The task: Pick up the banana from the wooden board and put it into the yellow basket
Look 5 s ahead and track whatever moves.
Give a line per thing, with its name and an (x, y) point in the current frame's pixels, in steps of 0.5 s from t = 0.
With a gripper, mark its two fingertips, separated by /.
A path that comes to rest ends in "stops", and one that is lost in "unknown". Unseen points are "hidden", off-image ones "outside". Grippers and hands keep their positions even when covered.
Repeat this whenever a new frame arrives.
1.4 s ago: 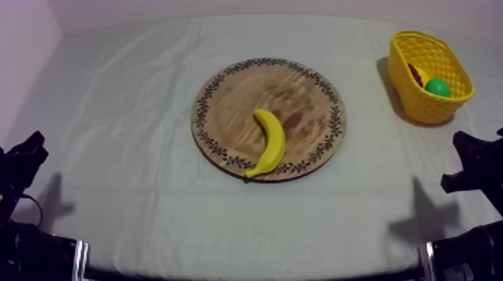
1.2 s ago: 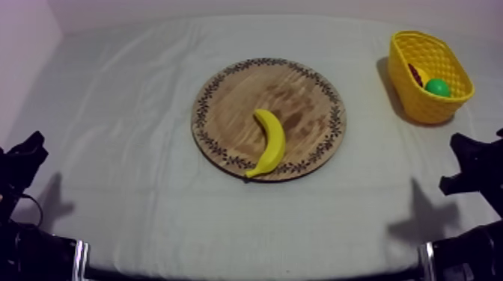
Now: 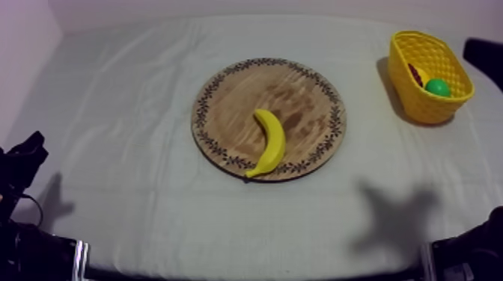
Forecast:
yellow banana: (273, 144) (273, 144) (273, 144) (273, 144) (273, 144) (273, 144) (273, 144) (261, 144) (252, 146) (289, 96) (354, 12)
robot's right gripper: (471, 51)/(472, 51) (377, 35)/(377, 35) (342, 99)/(342, 99) (317, 124)/(351, 107) (305, 132)/(356, 105) (284, 138)/(336, 111) (255, 152)/(304, 127) (247, 151)/(285, 123) (254, 142)/(268, 131) (275, 116)/(288, 106) (354, 15)/(367, 11)

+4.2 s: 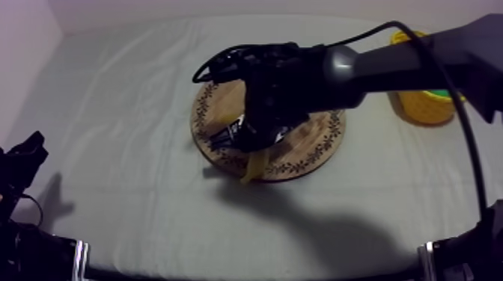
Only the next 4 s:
yellow banana: (251, 147) (315, 62) (372, 18) (417, 33) (438, 52) (424, 78) stops
robot's right gripper: (257, 142)/(270, 132) (296, 64)/(311, 57) (391, 9)/(404, 6) (442, 38)/(454, 37) (442, 51)/(461, 49) (447, 54)/(462, 52) (464, 79)/(465, 79) (465, 134)/(466, 134) (465, 155)/(466, 155)

